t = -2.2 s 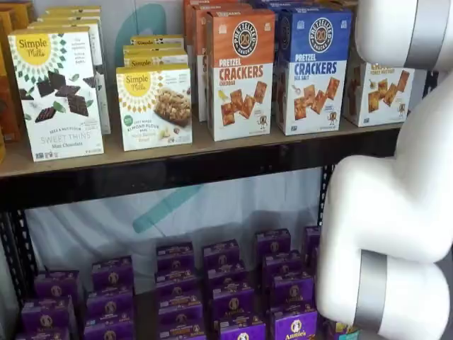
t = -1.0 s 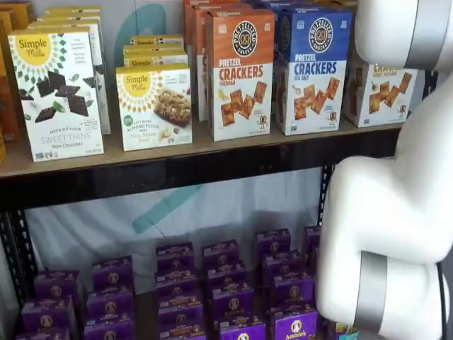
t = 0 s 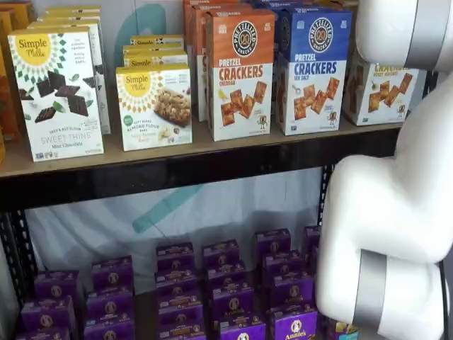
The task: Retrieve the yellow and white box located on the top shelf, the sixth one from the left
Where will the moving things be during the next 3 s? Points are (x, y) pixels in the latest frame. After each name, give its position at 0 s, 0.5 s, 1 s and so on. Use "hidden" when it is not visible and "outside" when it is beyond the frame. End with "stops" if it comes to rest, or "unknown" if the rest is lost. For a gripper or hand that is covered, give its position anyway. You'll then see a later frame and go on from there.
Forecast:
yellow and white pretzel crackers box: (384, 69) (389, 69) (394, 70) (398, 74) (395, 87) (388, 95) (383, 98)

